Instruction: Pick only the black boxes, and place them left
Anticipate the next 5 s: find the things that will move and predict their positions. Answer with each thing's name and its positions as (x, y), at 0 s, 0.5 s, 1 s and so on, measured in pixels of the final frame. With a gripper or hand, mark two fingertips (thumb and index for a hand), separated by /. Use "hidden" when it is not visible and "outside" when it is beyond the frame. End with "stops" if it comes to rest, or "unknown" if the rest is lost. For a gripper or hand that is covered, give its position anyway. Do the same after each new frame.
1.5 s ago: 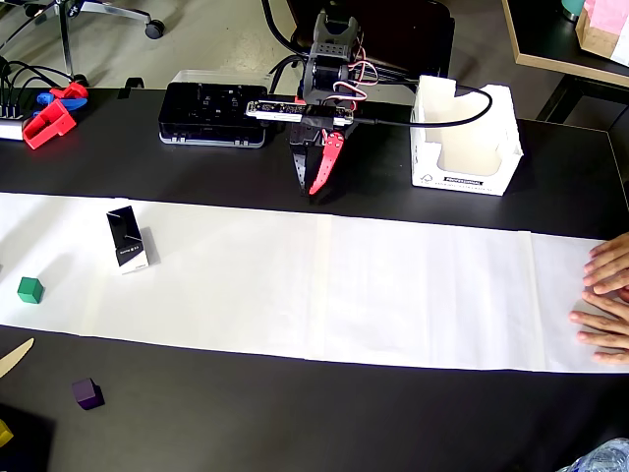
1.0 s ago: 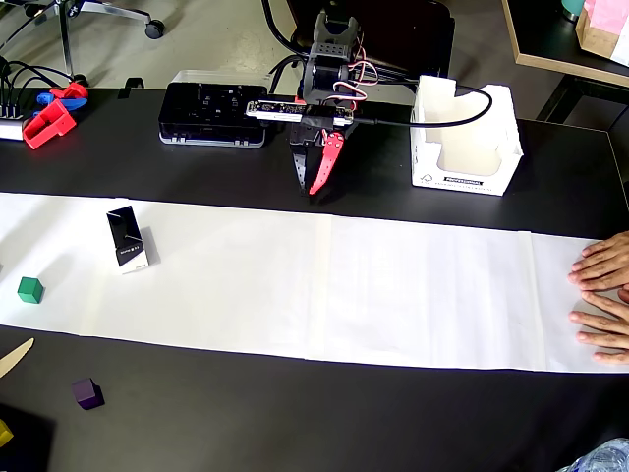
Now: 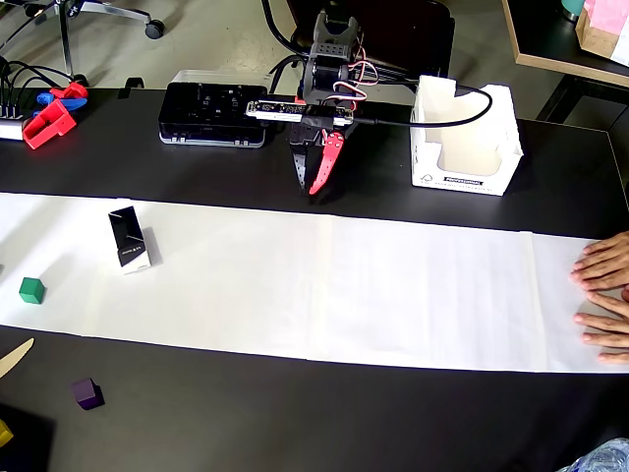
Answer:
black and white box: (130, 240) (139, 240) (148, 240) (161, 240) (176, 241) (191, 242) (203, 243) (216, 245) (229, 247) (259, 236) (347, 184)
black and white box: hidden hidden (2, 273) (9, 274) (17, 275) (26, 276) (36, 277) (47, 278) (55, 279) (68, 281) (84, 282)
green cube: (32, 290) (40, 291) (49, 291) (61, 292) (74, 293) (87, 294) (99, 295) (110, 296) (121, 297) (135, 299) (153, 301)
orange cube: hidden hidden hidden hidden hidden hidden hidden (3, 230) (10, 231) (20, 232) (35, 233)
hand on the left: (626, 287)/(587, 295) (627, 288)/(595, 295) (627, 289)/(603, 296) (627, 279)/(605, 289) (627, 267)/(607, 281) (625, 255)/(608, 273) (627, 254)/(613, 272) (627, 255)/(618, 272) (627, 256)/(623, 270) outside outside
hand on the right: (623, 296)/(582, 286) (626, 296)/(590, 287) (627, 297)/(599, 287) (627, 286)/(603, 274) (627, 272)/(605, 258) (627, 258)/(608, 242) (627, 258)/(612, 241) (627, 261)/(617, 243) (627, 250)/(622, 229) (627, 264)/(611, 233) outside
gripper: (307, 194)/(307, 194) (307, 194)/(307, 194) (307, 194)/(319, 195) (300, 183)/(344, 189) (272, 179)/(342, 192) (213, 183)/(281, 202) (177, 217)/(244, 225) (192, 249)/(258, 249) (209, 263)/(238, 262) (240, 251)/(263, 254) (335, 205)/(360, 208)

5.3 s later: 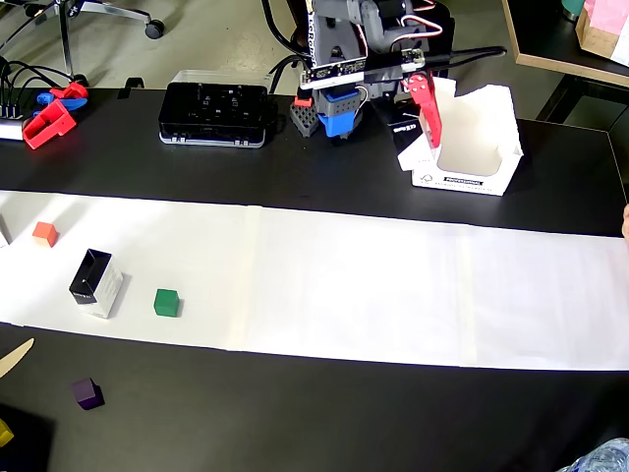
black and white box: (411, 138) (455, 89) (477, 86) (481, 103) (485, 120) (488, 137) stops
black and white box: (96, 283) (111, 284) (126, 286) (138, 287) (150, 288) (162, 289) (178, 290) (191, 291) (203, 292) (218, 292) (228, 293)
black and white box: (0, 232) (3, 226) (10, 225) (19, 226) (28, 227) (36, 227) (50, 228) (60, 229) (71, 230) (82, 231) (91, 232)
green cube: (166, 303) (182, 304) (197, 306) (209, 306) (221, 307) (234, 308) (249, 309) (264, 310) (277, 310) (290, 310) (301, 311)
orange cube: (45, 234) (58, 235) (70, 236) (80, 237) (90, 238) (100, 239) (114, 239) (126, 240) (136, 241) (149, 241) (158, 242)
hand on the left: outside outside outside outside outside (627, 261)/(625, 279) outside (627, 250)/(624, 266) outside (627, 244)/(618, 261) (627, 245)/(627, 262)
hand on the right: (627, 254)/(624, 232) (627, 257)/(627, 238) outside outside outside (627, 245)/(626, 223) outside outside (627, 248)/(623, 226) (627, 247)/(627, 226) (627, 251)/(616, 213)
gripper: (402, 158)/(427, 156) (453, 108)/(476, 102) (472, 100)/(494, 96) (479, 114)/(499, 112) (477, 119)/(508, 116) (470, 118)/(516, 106) (429, 128)/(489, 112) (349, 147)/(417, 150) (283, 172)/(363, 189) (228, 217)/(306, 242) (210, 252)/(287, 280)

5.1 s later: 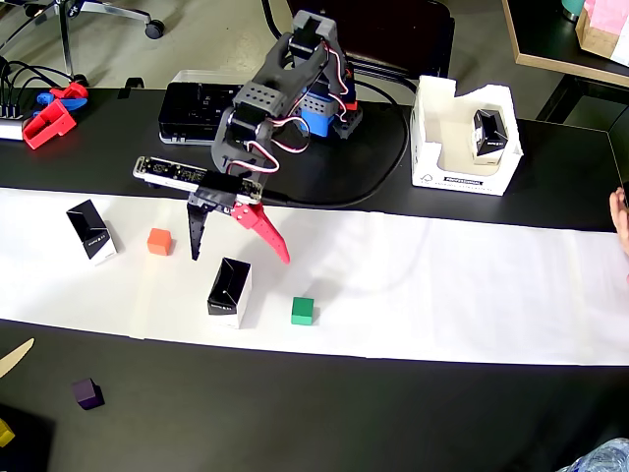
black and white box: (230, 293) (231, 300) (236, 295) (278, 247) (370, 167) (448, 102) (471, 83) (465, 121) (465, 155) stops
black and white box: (92, 232) (106, 233) (119, 233) (133, 233) (147, 233) (158, 234) (168, 234) (178, 234) (189, 235) (199, 235) (208, 236)
green cube: (303, 311) (318, 311) (333, 312) (349, 312) (365, 312) (377, 313) (389, 313) (399, 313) (410, 313) (420, 314) (429, 314)
orange cube: (159, 242) (175, 242) (189, 242) (203, 243) (218, 243) (228, 244) (239, 244) (249, 244) (259, 245) (270, 245) (279, 246)
hand on the left: (627, 246)/(627, 263) (627, 240)/(622, 257) (627, 237)/(618, 254) outside outside outside outside outside outside outside outside
hand on the right: (627, 252)/(613, 209) (627, 248)/(622, 221) (627, 248)/(623, 221) (627, 250)/(619, 218) (627, 250)/(625, 229) outside (627, 245)/(622, 221) outside (627, 240)/(627, 218) outside outside
gripper: (204, 255)/(281, 283) (206, 288)/(273, 311) (225, 306)/(248, 313) (260, 242)/(285, 248) (358, 175)/(385, 176) (439, 109)/(463, 100) (449, 92)/(469, 83) (455, 106)/(485, 96) (462, 107)/(508, 84) (414, 131)/(477, 107) (331, 147)/(402, 139)

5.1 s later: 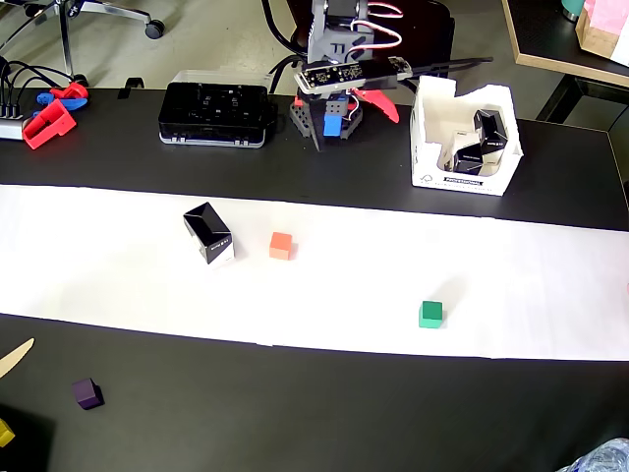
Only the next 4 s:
black and white box: (209, 236) (220, 237) (229, 238) (240, 238) (250, 239) (261, 239) (271, 240) (281, 244) (290, 246)
green cube: (430, 315) (442, 315) (451, 316) (461, 317) (472, 317) (482, 318) (490, 318) (499, 320) (505, 320)
orange cube: (281, 246) (292, 247) (301, 248) (312, 248) (323, 249) (334, 250) (341, 250) (351, 252) (358, 253)
gripper: (320, 152)/(391, 146) (278, 179)/(349, 180) (237, 175)/(303, 181) (226, 210)/(293, 207) (220, 221)/(288, 216) (223, 236)/(290, 226) (243, 250)/(302, 233) (266, 255)/(289, 251) (275, 234)/(299, 232)

